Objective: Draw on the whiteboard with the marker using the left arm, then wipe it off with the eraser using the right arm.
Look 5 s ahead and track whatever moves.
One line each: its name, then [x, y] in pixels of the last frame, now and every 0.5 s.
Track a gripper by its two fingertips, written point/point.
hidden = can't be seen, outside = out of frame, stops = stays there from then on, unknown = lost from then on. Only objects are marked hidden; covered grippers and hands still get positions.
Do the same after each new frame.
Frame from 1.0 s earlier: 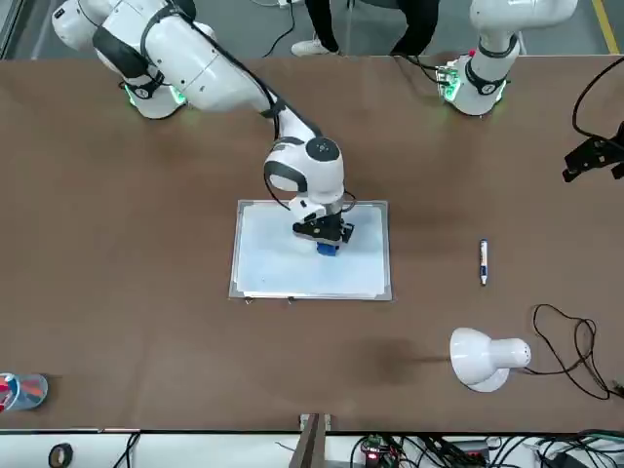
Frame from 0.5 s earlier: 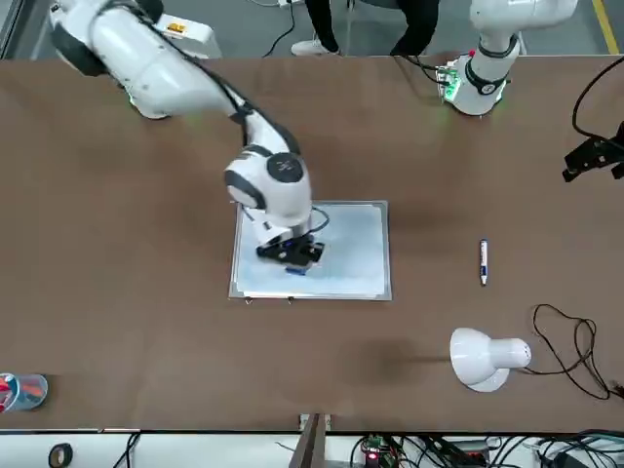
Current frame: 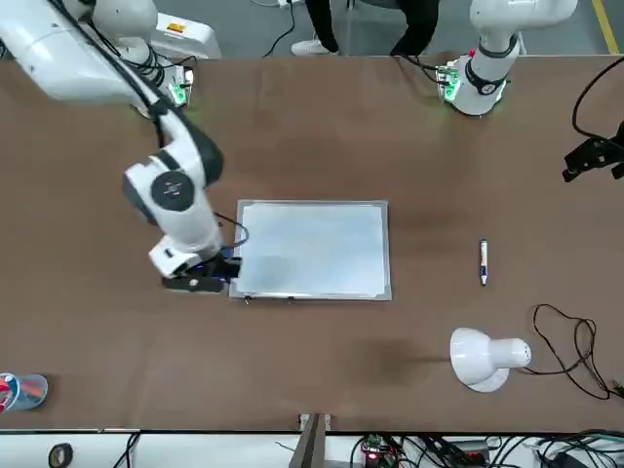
blue eraser: [226, 261] [175, 254] [142, 248] [126, 237] [128, 236] [125, 235] [122, 236] [122, 237] stops
left gripper: [238, 265]/[214, 262] [188, 257]/[163, 255] [154, 248]/[131, 247] [137, 239]/[114, 237] [140, 236]/[116, 235] [136, 235]/[113, 234] [134, 236]/[111, 235] [134, 237]/[110, 236] [134, 237]/[109, 236] [137, 241]/[104, 239] [134, 252]/[96, 250]

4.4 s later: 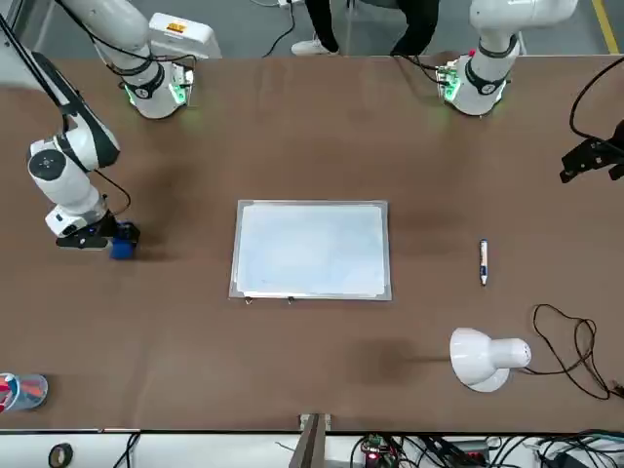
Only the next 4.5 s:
left gripper: [137, 239]/[105, 237] [134, 250]/[98, 248] [131, 261]/[90, 259] [120, 269]/[72, 267] [89, 271]/[35, 267] [63, 259]/[9, 253] [41, 216]/[1, 211] [16, 185]/[0, 183] [7, 181]/[0, 178] [10, 181]/[0, 178]
right gripper: [564, 181]/[613, 178] [564, 181]/[614, 179] [564, 181]/[614, 179] [564, 181]/[614, 179] [564, 182]/[615, 179] [565, 182]/[615, 179] [565, 182]/[615, 179] [565, 182]/[615, 179] [559, 181]/[610, 179] [551, 179]/[603, 177]

